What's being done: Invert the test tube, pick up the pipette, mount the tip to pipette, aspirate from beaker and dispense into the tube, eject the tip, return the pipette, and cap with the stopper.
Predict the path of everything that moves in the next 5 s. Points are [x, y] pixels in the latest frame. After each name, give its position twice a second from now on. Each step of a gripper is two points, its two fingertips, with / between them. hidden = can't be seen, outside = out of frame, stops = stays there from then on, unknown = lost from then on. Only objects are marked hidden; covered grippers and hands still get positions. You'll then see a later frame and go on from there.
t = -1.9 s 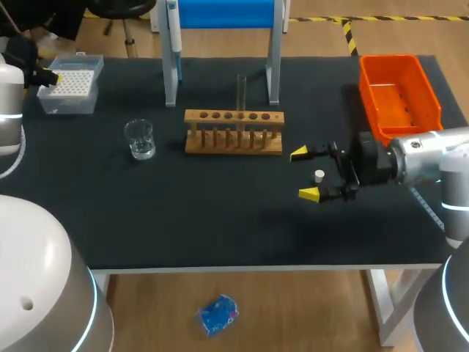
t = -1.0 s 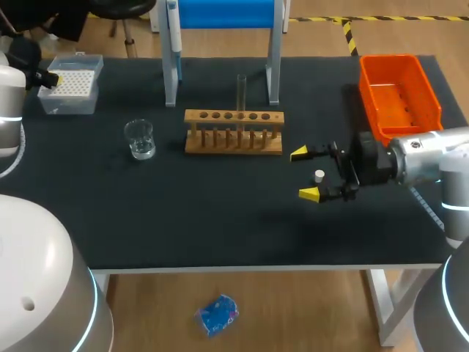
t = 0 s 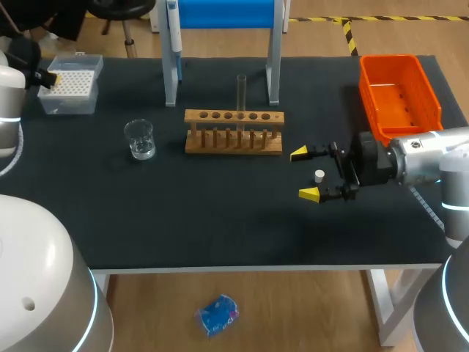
translucent blue pipette tip: [59, 85] [56, 83] [56, 80] [61, 75] [68, 71] [83, 69] [103, 70] [144, 89] [171, 102] [196, 115] [225, 129]
robot's left gripper: [57, 76]/[59, 78] [53, 72]/[55, 73] [52, 69]/[54, 70] [51, 62]/[53, 64] [65, 55]/[66, 57] [93, 46]/[95, 47] [95, 53]/[97, 55] [153, 76]/[154, 78] [168, 86]/[169, 88] [201, 102]/[202, 104] [231, 121]/[232, 123]
robot's right gripper: [296, 192]/[288, 160] [296, 192]/[288, 160] [296, 192]/[288, 160] [296, 192]/[288, 160] [296, 192]/[288, 160] [296, 192]/[288, 160] [296, 192]/[288, 160] [288, 191]/[279, 158] [283, 189]/[275, 157] [279, 186]/[271, 154] [262, 174]/[254, 142]

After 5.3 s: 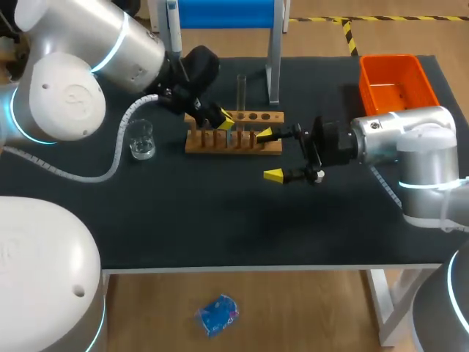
translucent blue pipette tip: [229, 135] [240, 148] [245, 155] [247, 156] [248, 157] [250, 158] [252, 159] [255, 161] [279, 166] [292, 168] [302, 169]
robot's left gripper: [231, 122]/[232, 125] [243, 135]/[244, 137] [248, 142]/[249, 144] [252, 142]/[253, 144] [253, 144]/[254, 146] [253, 145]/[253, 147] [252, 146]/[253, 149] [239, 119]/[250, 140] [216, 109]/[233, 134] [215, 109]/[232, 135] [191, 98]/[215, 118]
robot's right gripper: [261, 174]/[253, 142] [257, 172]/[250, 140] [248, 167]/[243, 145] [244, 162]/[241, 147] [242, 161]/[240, 151] [239, 159]/[238, 153] [239, 160]/[238, 157] [242, 164]/[241, 162] [269, 171]/[268, 169] [278, 172]/[278, 169] [292, 173]/[291, 171]

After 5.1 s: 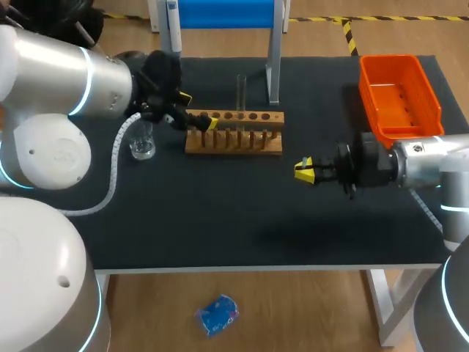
robot's left gripper: [192, 101]/[215, 121] [182, 87]/[207, 105] [156, 51]/[187, 63] [164, 42]/[194, 52] [163, 40]/[194, 50] [153, 29]/[186, 37] [163, 24]/[183, 28] [157, 20]/[191, 26] [162, 21]/[191, 25] [169, 21]/[186, 23] [169, 19]/[184, 20]

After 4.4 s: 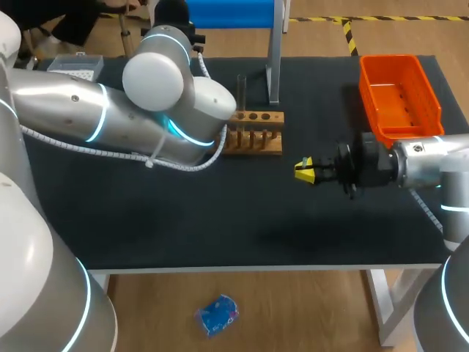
white and blue pipette: hidden hidden hidden hidden hidden hidden hidden hidden hidden [188, 23] [197, 34]
robot's left gripper: [169, 21]/[186, 23] [169, 19]/[185, 21] [170, 18]/[184, 20] [169, 18]/[182, 20] [168, 18]/[181, 20] [169, 18]/[178, 19] [168, 12]/[178, 13] [168, 2]/[178, 3] outside outside [194, 13]/[203, 17]

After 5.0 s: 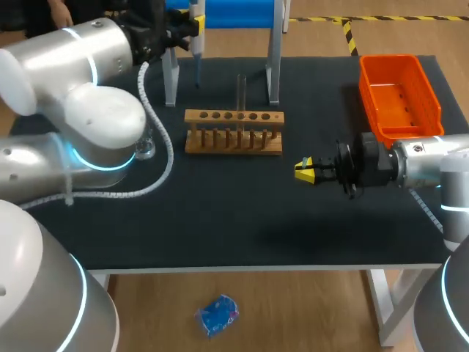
translucent blue pipette tip: [303, 169] [303, 169] [303, 169] [303, 169] [303, 169] [303, 169] [303, 169] [302, 169] [289, 165] [286, 164] [280, 162]
white and blue pipette: [197, 34] [194, 40] [213, 55] [232, 72] [246, 81] [261, 90] [278, 92] [282, 91] stops
robot's left gripper: [194, 13]/[203, 17] [192, 23]/[198, 29] [215, 38]/[217, 46] [238, 58]/[240, 66] [250, 68]/[254, 76] [259, 72]/[263, 81] [280, 77]/[284, 86] [284, 75]/[288, 82] stops
robot's right gripper: [293, 173]/[292, 171] [293, 173]/[292, 171] [293, 173]/[292, 171] [293, 173]/[292, 171] [293, 173]/[292, 171] [293, 173]/[292, 171] [293, 173]/[292, 171] [292, 173]/[292, 171] [278, 168]/[278, 166] [276, 167]/[275, 165] [269, 165]/[269, 162]

